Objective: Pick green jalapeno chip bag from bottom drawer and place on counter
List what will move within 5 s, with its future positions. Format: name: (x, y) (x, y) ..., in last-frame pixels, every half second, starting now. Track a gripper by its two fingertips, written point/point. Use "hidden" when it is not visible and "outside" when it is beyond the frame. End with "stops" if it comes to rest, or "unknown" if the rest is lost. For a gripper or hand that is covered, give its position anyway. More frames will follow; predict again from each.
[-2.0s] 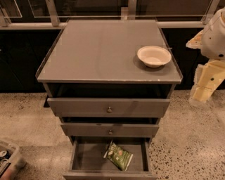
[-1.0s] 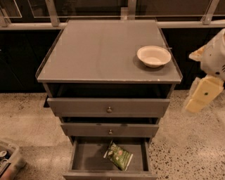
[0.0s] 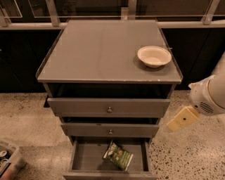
robot gripper with yellow fingers: (167, 129)/(189, 86) (162, 137)/(188, 102) (153, 145)/(181, 120) (148, 148)/(177, 125) (148, 149)/(178, 126) (148, 155)/(177, 135) (148, 157)/(173, 140) (145, 159)/(167, 143) (142, 161)/(161, 145) (138, 162)/(155, 147) (136, 163)/(152, 148)

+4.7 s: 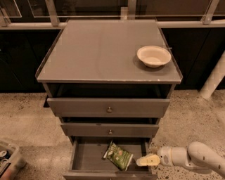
robot gripper with yellow fingers: (137, 162)/(152, 148) (136, 163)/(151, 149) (134, 163)/(149, 149) (132, 162)/(147, 149) (130, 161)/(144, 149) (126, 158)/(142, 146) (124, 157)/(140, 144) (121, 158)/(138, 144) (117, 159)/(133, 146) (112, 160)/(130, 147) (110, 161)/(126, 148)

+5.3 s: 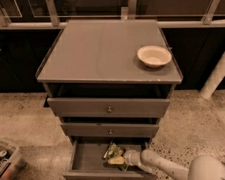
green jalapeno chip bag: (118, 156) (115, 157) (113, 159) (113, 159) (113, 159) (115, 159) (120, 158) (125, 159) (126, 158) (127, 157) (127, 156)
robot gripper with yellow fingers: (108, 161)/(123, 149) (108, 161)/(122, 150) (109, 159)/(117, 153) (111, 158)/(114, 155) (112, 158)/(114, 155) (113, 157)/(115, 154) (118, 156)/(120, 153) (124, 157)/(125, 154) (125, 156)/(127, 153) (126, 155)/(128, 152) (127, 154)/(128, 150)

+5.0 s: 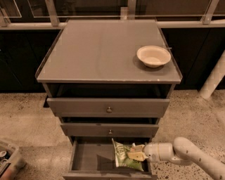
green jalapeno chip bag: (127, 156) (126, 154) (125, 154) (124, 148) (122, 141) (122, 139) (123, 134) (124, 120) (125, 109) (125, 101) (125, 94)
robot gripper with yellow fingers: (127, 154)/(128, 150) (125, 152)/(127, 149) (124, 152)/(126, 148) (124, 147)/(127, 140) (123, 141)/(126, 132) (124, 139)/(127, 130) (124, 133)/(128, 124) (127, 120)/(131, 109) (128, 109)/(132, 99) (128, 101)/(132, 91) (127, 93)/(131, 83)

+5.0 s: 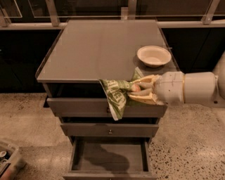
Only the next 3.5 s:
green jalapeno chip bag: (125, 94) (122, 78) (116, 63) (111, 56) (110, 55) (110, 56) (110, 57) (111, 62)
robot gripper with yellow fingers: (127, 93)/(131, 83) (125, 78)/(128, 68) (119, 62)/(123, 53) (114, 54)/(118, 45) (112, 53)/(116, 45) (111, 54)/(115, 46) (111, 54)/(115, 46) (110, 62)/(113, 44)

